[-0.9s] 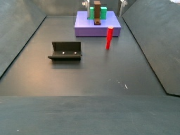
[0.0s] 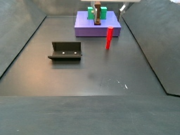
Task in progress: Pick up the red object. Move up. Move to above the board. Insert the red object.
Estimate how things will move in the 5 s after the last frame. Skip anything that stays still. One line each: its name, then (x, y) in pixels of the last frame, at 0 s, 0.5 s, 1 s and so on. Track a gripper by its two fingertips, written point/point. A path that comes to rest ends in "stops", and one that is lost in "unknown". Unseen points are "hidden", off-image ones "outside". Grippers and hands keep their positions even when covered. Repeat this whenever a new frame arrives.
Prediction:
red peg: (109, 38) (109, 38) (109, 38) (110, 38) (111, 38) (111, 38) (113, 36) (117, 15) hidden hidden hidden
gripper: (96, 20)/(117, 21) (100, 26)/(120, 27) (101, 33)/(120, 33) (106, 34)/(115, 34) (106, 34)/(115, 34) (107, 34)/(115, 34) (108, 33)/(117, 33) (110, 18)/(119, 18) outside outside outside

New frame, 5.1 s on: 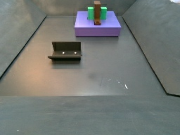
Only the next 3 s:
red peg: hidden hidden (98, 4) (98, 10) (99, 12) (99, 14) (99, 16)
gripper: outside outside outside (94, 5)/(102, 6) (95, 6)/(102, 7) (95, 10)/(103, 10) (95, 13)/(102, 13)

